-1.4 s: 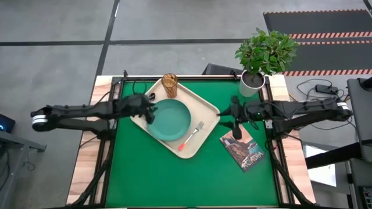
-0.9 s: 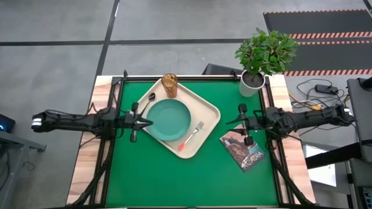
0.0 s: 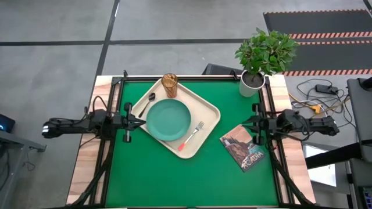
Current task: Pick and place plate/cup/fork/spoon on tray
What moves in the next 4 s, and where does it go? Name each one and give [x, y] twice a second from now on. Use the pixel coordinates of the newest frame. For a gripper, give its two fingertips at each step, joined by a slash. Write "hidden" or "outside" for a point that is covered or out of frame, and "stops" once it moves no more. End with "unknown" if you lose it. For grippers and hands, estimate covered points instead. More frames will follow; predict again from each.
robot's left gripper: [146, 122]/[146, 122] [149, 124]/[149, 124] [151, 126]/[151, 126] [152, 127]/[152, 127] [153, 128]/[153, 128] stops

